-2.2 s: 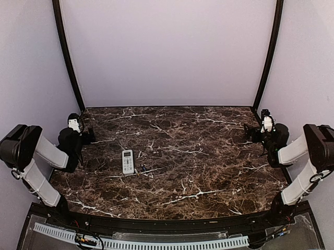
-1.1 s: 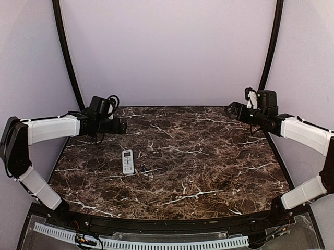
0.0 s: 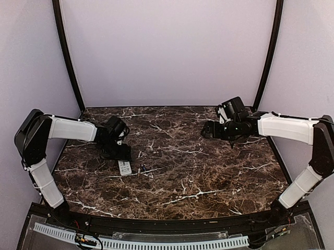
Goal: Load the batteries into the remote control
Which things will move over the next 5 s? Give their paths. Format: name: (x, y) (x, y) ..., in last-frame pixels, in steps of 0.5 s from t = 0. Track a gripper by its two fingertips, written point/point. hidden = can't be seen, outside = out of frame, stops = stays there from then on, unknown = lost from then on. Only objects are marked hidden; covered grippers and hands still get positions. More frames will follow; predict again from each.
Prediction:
white remote control: (124, 164) (122, 154) (121, 126) (137, 107) (145, 101) (149, 93) (150, 92) (150, 92) (150, 91) (148, 86) (148, 82)
white battery cover with label: hidden hidden hidden hidden hidden (156, 100) (156, 100) (157, 100) (157, 99) (157, 93) (157, 89)
robot's left gripper: (117, 159)/(131, 159) (122, 160)/(130, 160) (117, 110)/(125, 110) (139, 90)/(141, 101) (145, 86)/(145, 100) (140, 82)/(143, 101) (137, 74)/(147, 84) (139, 79)/(148, 84) (146, 84)/(149, 85) (137, 76)/(140, 76) (138, 74)/(139, 74)
robot's right gripper: (202, 133)/(220, 135) (202, 133)/(220, 134) (184, 113)/(199, 107) (149, 119)/(146, 95) (138, 129)/(134, 114) (142, 121)/(143, 107) (152, 109)/(162, 97) (150, 108)/(160, 96) (150, 109)/(160, 96) (164, 106)/(183, 81) (151, 110)/(166, 83)

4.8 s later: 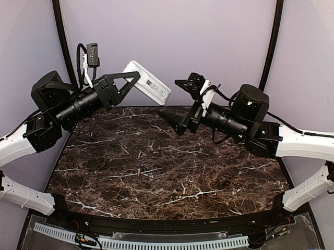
white remote control: (147, 82) (149, 82) (151, 86) (163, 109) (160, 124) (158, 127) (158, 123) (158, 110) (154, 96) (154, 98) (157, 104)
white battery cover with label: (157, 89) (158, 89) (161, 92) (174, 110) (171, 124) (168, 126) (168, 121) (167, 107) (162, 90) (162, 93) (165, 99)
robot's left gripper: (137, 74)/(138, 74) (139, 74)/(140, 74) (136, 77)/(143, 79) (127, 92)/(135, 125) (142, 113)/(142, 142) (146, 118)/(146, 139) (147, 118)/(148, 135) (146, 108)/(152, 125) (139, 96)/(148, 112) (140, 97)/(149, 113) (142, 99)/(153, 124)
robot's right gripper: (158, 111)/(175, 82) (150, 101)/(160, 83) (152, 101)/(160, 86) (171, 127)/(174, 112) (169, 142)/(169, 126) (168, 141)/(167, 124) (165, 142)/(167, 113) (166, 103)/(173, 89) (159, 101)/(161, 97) (157, 97)/(157, 94) (158, 100)/(158, 98)

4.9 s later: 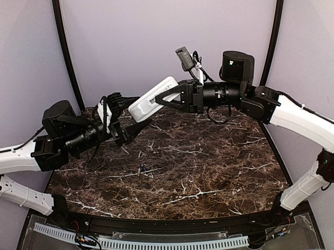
white remote control: (154, 99) (163, 111) (165, 112) (166, 113) (160, 108) (155, 103) (154, 103) (154, 104) (151, 112) (150, 121) (153, 125)
white battery cover with label: (162, 95) (171, 106) (173, 108) (174, 109) (167, 103) (161, 98) (161, 98) (160, 100) (158, 108) (157, 118) (159, 121)
robot's left gripper: (140, 98)/(151, 119) (150, 112)/(155, 131) (160, 128)/(162, 138) (161, 128)/(162, 133) (155, 119)/(158, 122) (153, 118)/(157, 120) (154, 118)/(157, 120) (154, 119)/(157, 121) (150, 123)/(153, 125) (145, 136)/(149, 138) (148, 133)/(152, 135)
robot's right gripper: (156, 98)/(157, 97) (166, 117)/(165, 113) (167, 119)/(165, 114) (169, 122)/(166, 105) (177, 115)/(185, 85) (161, 118)/(170, 87) (155, 112)/(163, 87) (155, 111)/(163, 90) (154, 116)/(160, 98) (154, 132)/(160, 117) (153, 159)/(156, 146)

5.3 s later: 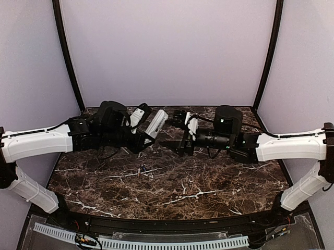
white remote control: (156, 127) (155, 128) (155, 128) (152, 132) (149, 136) (148, 140) (147, 146) (147, 146) (149, 143) (151, 137) (151, 133)
white battery cover with label: (161, 123) (160, 124) (160, 124) (157, 128) (154, 133) (153, 138) (152, 144) (152, 144) (155, 140) (156, 135) (155, 129)
robot's left gripper: (151, 139)/(154, 141) (152, 141)/(155, 142) (152, 141)/(155, 142) (150, 144)/(153, 145) (146, 149)/(149, 150) (144, 153)/(147, 155) (142, 156)/(145, 158) (141, 151)/(145, 153) (144, 154)/(147, 156) (149, 148)/(151, 151) (151, 145)/(153, 149)
robot's right gripper: (160, 143)/(166, 123) (159, 140)/(166, 118) (158, 139)/(165, 116) (155, 141)/(160, 120) (151, 148)/(156, 128) (151, 154)/(156, 135) (150, 157)/(156, 139) (147, 178)/(149, 158) (157, 163)/(162, 143) (162, 144)/(164, 127) (152, 141)/(152, 130)

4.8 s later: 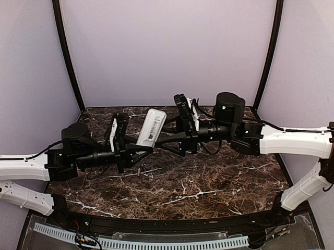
white remote control: (150, 131) (152, 135) (153, 140) (154, 141) (155, 140) (155, 135) (154, 129) (152, 123) (151, 118) (150, 118) (149, 116)
white battery cover with label: (154, 128) (156, 131) (156, 136) (157, 139) (160, 138) (158, 133) (157, 127) (157, 121) (156, 116) stops
robot's left gripper: (150, 144)/(152, 148) (152, 148)/(153, 152) (151, 143)/(154, 153) (155, 148)/(158, 161) (161, 143)/(161, 162) (162, 148)/(162, 153) (152, 131)/(155, 135) stops
robot's right gripper: (156, 145)/(155, 129) (151, 140)/(150, 135) (153, 145)/(152, 139) (154, 146)/(152, 140) (156, 146)/(154, 140) (156, 143)/(154, 134) (163, 142)/(165, 112) (152, 139)/(156, 110) (154, 133)/(158, 107) stops

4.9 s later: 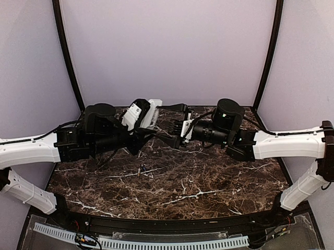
white remote control: (149, 117) (146, 115) (143, 121) (143, 124) (146, 128) (148, 130) (148, 134) (148, 137) (151, 141) (152, 137) (149, 135)
white battery cover with label: (155, 115) (152, 114) (147, 121) hidden hidden (183, 180) stops
robot's left gripper: (152, 130)/(156, 133) (150, 129)/(153, 132) (143, 134)/(147, 138) (137, 142)/(140, 145) (141, 136)/(144, 139) (145, 141)/(149, 144) (150, 146)/(152, 150) (151, 150)/(153, 154) (148, 144)/(154, 157) (140, 143)/(152, 163) (141, 139)/(150, 149)
robot's right gripper: (153, 133)/(158, 107) (150, 131)/(154, 107) (147, 137)/(149, 117) (147, 150)/(149, 131) (155, 178)/(154, 161) (162, 156)/(168, 130) (157, 126)/(162, 111) (149, 137)/(149, 129) (149, 138)/(149, 135) (152, 132)/(154, 131) (149, 133)/(151, 133)

